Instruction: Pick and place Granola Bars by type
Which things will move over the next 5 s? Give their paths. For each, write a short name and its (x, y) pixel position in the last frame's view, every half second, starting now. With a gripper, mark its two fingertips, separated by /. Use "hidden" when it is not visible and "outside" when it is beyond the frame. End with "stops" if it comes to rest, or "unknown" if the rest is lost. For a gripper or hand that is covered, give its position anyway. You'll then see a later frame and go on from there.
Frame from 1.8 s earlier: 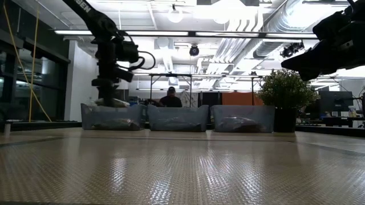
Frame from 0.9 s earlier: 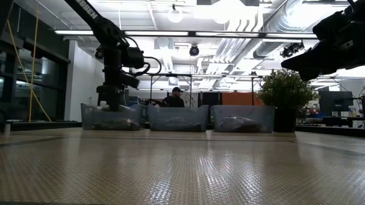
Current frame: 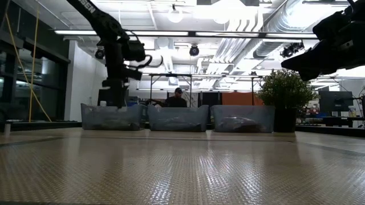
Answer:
robot's left gripper: (121, 103)/(119, 105) (134, 79)/(135, 79) (141, 42)/(144, 38) (121, 10)/(125, 1) (106, 1)/outside outside outside outside outside outside outside

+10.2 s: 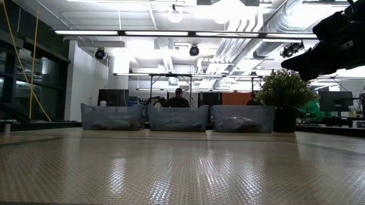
green and tan granola bar: hidden hidden hidden (2, 86) (30, 50) hidden hidden hidden hidden hidden hidden
robot's left gripper: outside outside outside outside (29, 58)/(34, 58) outside outside outside outside outside outside

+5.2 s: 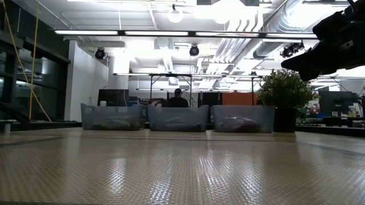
green and tan granola bar: hidden hidden hidden (148, 14) (129, 46) (114, 80) (116, 94) (119, 98) (119, 105) (115, 111) (114, 114)
robot's left gripper: outside outside outside outside (135, 47)/(136, 46) (109, 81)/(109, 82) (119, 93)/(118, 93) (117, 97)/(115, 97) (120, 105)/(119, 105) (118, 110)/(117, 110) (116, 109)/(113, 110)

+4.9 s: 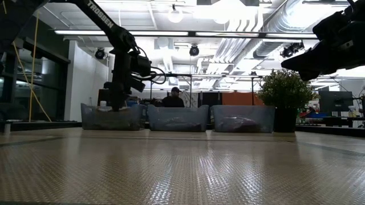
green and tan granola bar: (114, 113) (112, 119) stops
robot's left gripper: (117, 110)/(115, 110) (115, 107)/(111, 108) (132, 97)/(130, 96) (176, 45)/(176, 37) outside outside outside outside outside outside outside

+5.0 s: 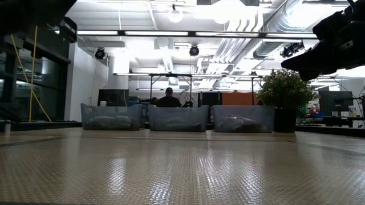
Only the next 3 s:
robot's left gripper: outside (79, 10)/(79, 10) (78, 19)/(78, 19) (80, 34)/(80, 34) (84, 41)/(84, 41) stops

